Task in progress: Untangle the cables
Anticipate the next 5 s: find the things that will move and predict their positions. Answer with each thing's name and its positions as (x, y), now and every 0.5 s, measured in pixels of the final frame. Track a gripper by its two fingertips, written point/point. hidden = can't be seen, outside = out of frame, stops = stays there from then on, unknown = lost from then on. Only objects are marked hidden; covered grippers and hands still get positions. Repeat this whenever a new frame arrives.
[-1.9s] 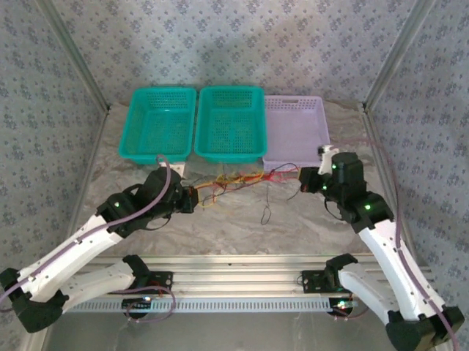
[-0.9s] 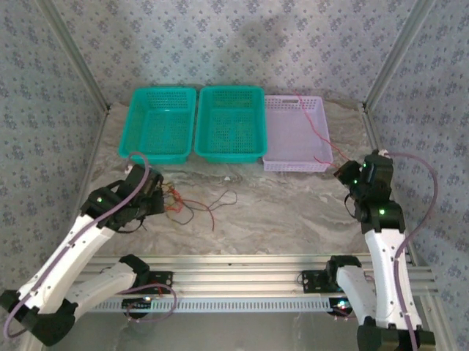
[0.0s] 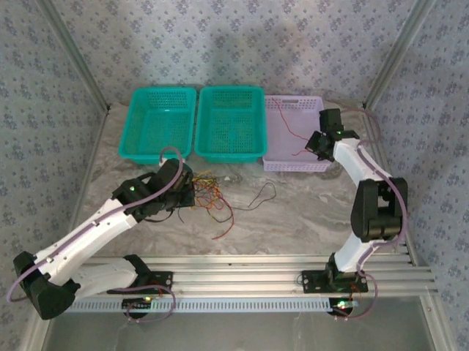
red cable: (292, 134) (294, 137) (295, 140) stops
red cable: (221, 210) (224, 210) (227, 210) (230, 211) (237, 202) (259, 181) (283, 166) (303, 159) (323, 152) (324, 133) (309, 122)
red cable: (207, 193) (211, 193) (214, 192) (218, 192) (221, 189) (218, 186) (202, 186) (182, 186) (162, 186) (165, 190) (193, 186)
black cable: (213, 196) (216, 194) (220, 192) (224, 190) (227, 187) (221, 184) (204, 184) (183, 186) (162, 188) (169, 187) (198, 183)
black cable: (240, 197) (241, 198) (242, 199) (243, 200) (246, 196) (238, 199) (223, 204) (209, 209) (195, 213) (188, 217) (202, 219)
black cable: (199, 190) (204, 190) (208, 190) (213, 190) (215, 188) (204, 184) (186, 183) (169, 184) (152, 185) (160, 187) (188, 184)
yellow cable: (202, 186) (206, 187) (210, 187) (215, 187) (216, 183) (206, 182) (187, 182) (168, 182) (150, 181) (160, 187) (191, 184)
yellow cable: (207, 195) (212, 195) (216, 195) (221, 195) (224, 190) (222, 185) (206, 186) (184, 188) (161, 190) (168, 197) (197, 193)
robot's left gripper: (189, 193)/(189, 193) (195, 192)/(195, 192) (204, 188)/(204, 188) (206, 193)/(206, 193) (204, 193)/(204, 193) (178, 192)/(178, 192) (157, 196)/(157, 196) (153, 194)/(153, 194) (128, 192)/(128, 192) (143, 194)/(144, 194) (178, 185)/(178, 185)
robot's right gripper: (318, 149)/(318, 149) (305, 136)/(320, 143) (245, 174)/(258, 172) (225, 198)/(235, 193) (235, 193)/(235, 193) (306, 163)/(306, 163) (335, 160)/(335, 160) (355, 158)/(355, 158) (370, 158)/(370, 158) (367, 135)/(367, 135) (343, 90)/(343, 90)

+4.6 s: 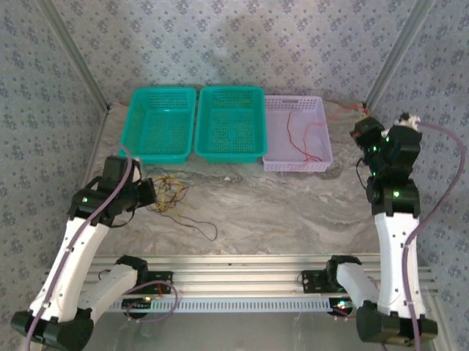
red cable: (323, 128) (305, 120) (294, 128) (284, 136) (285, 136) (287, 134) (288, 132) stops
red cable: (167, 191) (199, 185) (213, 183) (216, 182) (215, 182) (216, 182) (216, 183) (216, 183) (219, 183) (225, 182) (231, 181)
black cable: (171, 186) (204, 182) (219, 181) (224, 182) (224, 182) (224, 182) (224, 181) (224, 180) (231, 179) (246, 178) (262, 176)
black cable: (188, 218) (205, 219) (214, 217) (216, 215) (216, 215) (217, 215) (219, 215) (221, 215) (223, 213) (229, 209) (235, 205)
black cable: (163, 187) (195, 183) (210, 180) (213, 180) (213, 180) (213, 180) (213, 180) (213, 180) (211, 180) (206, 181) (202, 182)
yellow cable: (164, 188) (197, 184) (212, 181) stops
yellow cable: (171, 198) (203, 192) (219, 189) (222, 187) (222, 187) (222, 187) (223, 187) (224, 186) (225, 186) (230, 184) (234, 182)
robot's left gripper: (151, 192)/(151, 192) (184, 185)/(184, 185) (200, 183)/(200, 183) (203, 181)/(203, 181) (201, 182)/(201, 182) (200, 183)/(201, 183) (204, 181)/(204, 181) (203, 181)/(203, 181) (203, 182)/(203, 182) (189, 185)/(189, 185) (177, 187)/(177, 187)
robot's right gripper: (364, 120)/(364, 120) (340, 91)/(340, 91) (318, 105)/(318, 105) (305, 130)/(306, 130) (301, 135)/(310, 138) (306, 115)/(318, 120) (234, 181)/(244, 178) (233, 185)/(243, 180) (235, 178)/(235, 178) (266, 169)/(266, 169) (307, 165)/(307, 165)

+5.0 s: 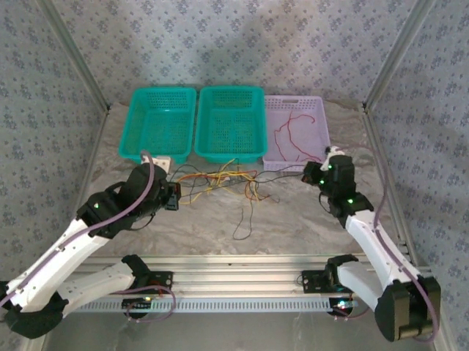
red cable: (231, 181) (186, 199) (205, 195) (200, 194) (195, 187) (190, 179) (191, 174) (199, 173) (207, 173) (262, 151) (306, 133)
black cable: (262, 176) (318, 178) (284, 163) (247, 129) (244, 132) (241, 135) stops
black cable: (235, 205) (218, 219) (221, 220) (217, 221) (214, 215) (211, 210) (211, 205) (213, 201) (215, 196) (207, 208) (202, 217)
black cable: (202, 182) (179, 190) (192, 189) (190, 188) (189, 184) (188, 181) (188, 178) (190, 178) (192, 178) (181, 185) (174, 191)
yellow cable: (213, 180) (176, 186) (189, 183) (187, 184) (186, 177) (184, 171) (185, 168) (189, 169) (193, 170) (174, 175) (161, 178)
yellow cable: (234, 182) (187, 196) (203, 191) (201, 191) (200, 186) (200, 181) (202, 176) (209, 173) (216, 169) (194, 178) (178, 186)
robot's left gripper: (177, 187)/(177, 187) (163, 189)/(163, 189) (169, 187)/(169, 187) (171, 192)/(171, 192) (176, 188)/(176, 188) (171, 180)/(171, 180) (172, 177)/(172, 177) (174, 178)/(174, 178) (166, 182)/(166, 182) (156, 184)/(156, 184) (152, 184)/(152, 184)
robot's right gripper: (308, 165)/(308, 165) (347, 172)/(347, 172) (308, 139)/(308, 139) (261, 96)/(261, 96) (241, 108)/(246, 108) (239, 126)/(252, 123) (221, 169)/(231, 163) (215, 162)/(215, 162) (236, 155)/(236, 155) (273, 152)/(273, 152) (322, 151)/(322, 151)

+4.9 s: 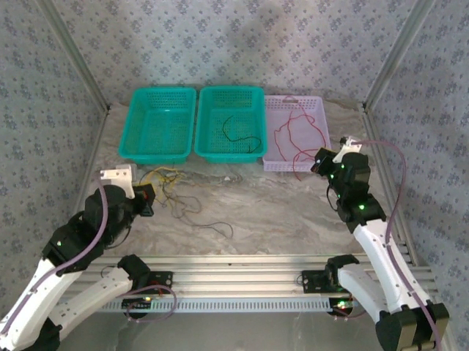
red cable: (306, 133) (302, 133) (298, 133) (295, 133) (291, 132) stops
black cable: (201, 217) (208, 216) (215, 215) (218, 214) (218, 214) (220, 215) (222, 215) (223, 216) (224, 216) (235, 215) (230, 215)
black cable: (172, 192) (181, 190) (189, 189) (193, 188) (194, 188) (197, 186) (195, 184) (192, 182) (191, 183) (217, 180) (233, 175)
yellow cable: (159, 178) (169, 178) (180, 178) (185, 178) (187, 178) (190, 176) (188, 174) (185, 173) (183, 173) (184, 173) (180, 172)
yellow cable: (177, 186) (183, 186) (190, 186) (194, 186) (195, 186) (200, 184) (200, 184) (199, 184) (200, 183) (212, 181) (213, 187)
robot's left gripper: (151, 184)/(152, 184) (161, 181)/(161, 181) (171, 181)/(171, 181) (173, 180)/(173, 180) (174, 181)/(174, 181) (180, 180)/(180, 180) (171, 178)/(171, 178) (171, 179)/(171, 179) (170, 179)/(170, 179) (156, 181)/(156, 181) (145, 180)/(145, 180)
robot's right gripper: (321, 149)/(321, 149) (330, 128)/(330, 128) (312, 120)/(312, 120) (304, 132)/(304, 132) (301, 130)/(307, 132) (282, 119)/(295, 121) (224, 197)/(232, 191) (207, 201)/(215, 195) (213, 195)/(214, 194) (258, 178)/(258, 178) (319, 165)/(319, 165)

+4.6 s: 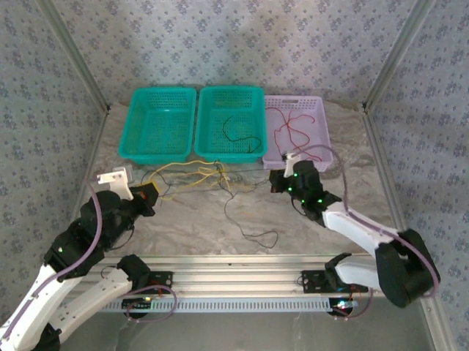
black cable: (237, 214) (228, 216) (219, 217) (223, 217) (226, 218) (222, 217) (221, 217) (221, 217) (224, 215) (233, 200) (255, 170)
black cable: (224, 179) (235, 174) (247, 169) (264, 146) (260, 146) (232, 175) (224, 185) (224, 186) (224, 186) (231, 185) (241, 185)
yellow cable: (184, 173) (179, 171) (173, 169) (168, 170) (162, 173) (160, 173) (160, 173) (160, 173) (160, 173) (163, 173) (169, 174)
yellow cable: (215, 181) (212, 189) (209, 197) (225, 194) (220, 191) (197, 194) (191, 195) (191, 195) (191, 195) (199, 196) (229, 204)
robot's left gripper: (155, 182)/(155, 182) (145, 180)/(145, 180) (144, 179)/(145, 179) (141, 180)/(141, 180) (136, 183)/(136, 183) (142, 182)/(142, 182) (144, 182)/(144, 182) (144, 182)/(144, 182) (143, 182)/(143, 182) (142, 183)/(142, 183) (138, 185)/(139, 185)
robot's right gripper: (271, 171)/(271, 171) (323, 166)/(323, 166) (329, 127)/(329, 127) (326, 67)/(326, 67) (306, 65)/(306, 65) (263, 149)/(265, 149) (233, 187)/(244, 181) (229, 228)/(240, 217) (229, 224)/(232, 220) (248, 193)/(248, 193) (302, 136)/(302, 136)

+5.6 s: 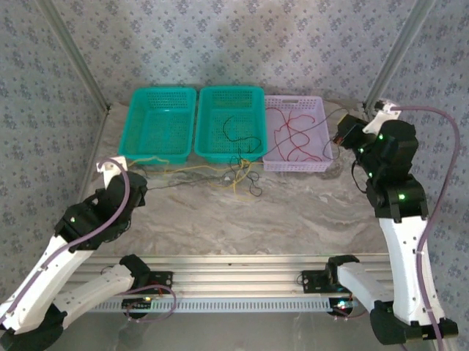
black cable: (269, 154) (270, 150) (269, 162) (256, 169) (239, 198) (242, 197) (244, 196) (241, 200) stops
black cable: (243, 174) (235, 174) (242, 188) (239, 187) stops
yellow cable: (167, 165) (158, 165) (158, 175) (161, 167) (182, 169) (193, 174) (197, 173) (198, 150) (175, 127) (163, 122) (157, 121)
yellow cable: (236, 180) (230, 178) (239, 195) (239, 194) (229, 199) stops
robot's left gripper: (124, 180)/(124, 180) (95, 182)/(95, 182) (94, 182)/(94, 182) (119, 174)/(119, 174) (153, 175)/(153, 175) (172, 179)/(172, 179) (174, 182)/(174, 182) (162, 189)/(176, 189) (157, 191)/(174, 192) (154, 189)/(178, 190) (164, 181)/(186, 177)
robot's right gripper: (346, 117)/(346, 117) (367, 118)/(367, 118) (368, 123)/(368, 123) (325, 131)/(325, 131) (262, 149)/(274, 147) (220, 163)/(231, 154) (211, 159)/(211, 159) (228, 134)/(228, 134) (203, 105)/(203, 105) (175, 90)/(175, 90) (169, 98)/(170, 98)

